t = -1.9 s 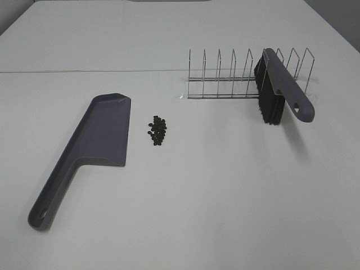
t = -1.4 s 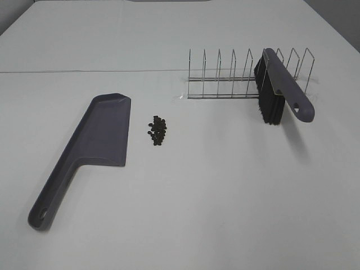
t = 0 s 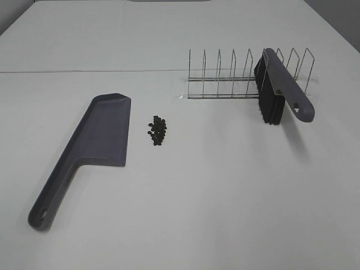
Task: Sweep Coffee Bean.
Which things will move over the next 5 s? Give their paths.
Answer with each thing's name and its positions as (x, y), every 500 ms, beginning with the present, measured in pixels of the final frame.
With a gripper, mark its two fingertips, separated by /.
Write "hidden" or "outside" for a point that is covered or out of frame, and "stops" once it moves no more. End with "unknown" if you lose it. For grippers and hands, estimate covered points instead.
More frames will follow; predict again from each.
left gripper: outside outside outside outside outside outside outside (2, 151)/(41, 153) (36, 167)/(73, 169) (43, 171)/(78, 174) (51, 171)/(85, 174)

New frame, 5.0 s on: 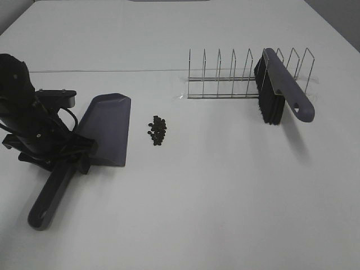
dark purple dustpan: (89, 148) (87, 146) (80, 123) (73, 101) (73, 103) (72, 105) (72, 104) (73, 103) (73, 103) (72, 105) (72, 107)
purple brush with black bristles: (279, 88) (279, 88) (279, 88) (279, 88) (279, 88) (279, 88) (279, 88) (279, 88) (279, 88) (281, 85) (297, 37)
left gripper: (51, 171)/(85, 174) (57, 168)/(76, 172) (48, 148)/(69, 151) (39, 127)/(62, 131) (38, 129)/(61, 133) (38, 129)/(60, 133) (38, 129)/(60, 133) (38, 128)/(61, 132) (38, 128)/(61, 132) (37, 130)/(60, 134) (37, 131)/(60, 135)
right gripper: outside outside outside outside outside (331, 17)/(359, 20) (299, 39)/(339, 42) (261, 53)/(297, 55) (262, 79)/(293, 80) (270, 85)/(289, 83) (283, 38)/(306, 34)

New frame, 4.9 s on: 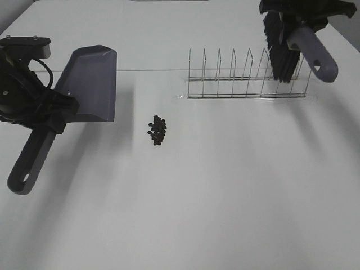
dark purple dustpan: (72, 105) (73, 118) (88, 155) (93, 157) (96, 157) (97, 157) (97, 157) (97, 157) (97, 155) (99, 120) (102, 121)
purple brush with black bristles: (295, 40) (306, 20) (281, 96) (249, 115) (214, 131) (172, 139) (145, 117) (195, 56) (282, 17) (317, 79) (310, 107)
pile of coffee beans: (157, 130) (157, 130) (157, 130) (157, 130) (157, 130) (137, 132) (105, 141) (105, 142) (105, 140) (106, 105) (110, 105)
left gripper: (37, 130)/(60, 134) (38, 141)/(61, 145) (55, 177)/(74, 181) (60, 180)/(79, 184) (64, 182)/(83, 186) (64, 182)/(84, 186) (65, 182)/(85, 186) (65, 182)/(85, 186) (65, 178)/(85, 183) (66, 146)/(89, 150) (69, 146)/(92, 150)
right gripper: (282, 42)/(304, 38) (290, 19)/(315, 15) (260, 97)/(286, 92) (229, 117)/(252, 112) (195, 132)/(215, 127) (151, 139)/(174, 134) (129, 118)/(152, 112) (178, 62)/(201, 55) (262, 18)/(287, 12) (300, 83)/(325, 78) (291, 110)/(314, 105)

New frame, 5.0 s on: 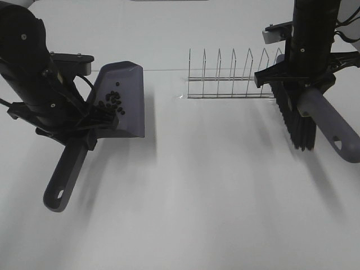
dark purple dustpan: (102, 121) (102, 121) (102, 121) (102, 122) (103, 122) (105, 120) (115, 121) (128, 137) (130, 149) (132, 153) (132, 153)
purple brush with black bristles: (310, 107) (303, 105) (299, 102) (292, 92) (288, 87) (285, 87) (281, 87) stops
pile of coffee beans: (110, 105) (110, 106) (111, 106) (111, 106) (112, 106) (113, 105) (122, 106) (131, 121) (133, 135) (132, 142) (132, 142)
left gripper: (69, 146)/(92, 150) (69, 146)/(92, 150) (69, 146)/(92, 150) (69, 146)/(92, 150) (70, 146)/(93, 150) (71, 144)/(95, 148) (82, 146)/(105, 149) (96, 160)/(118, 164) (98, 169)/(120, 173) (81, 152)/(116, 156) (0, 80)/(41, 87)
right gripper: (291, 110)/(314, 105) (286, 108)/(307, 103) (282, 105)/(303, 100) (278, 95)/(297, 91) (274, 90)/(294, 85) (267, 82)/(295, 81) (267, 59)/(302, 57) (270, 47)/(306, 46) (271, 39)/(309, 38) (276, 25)/(316, 25) (310, 47)/(357, 46)

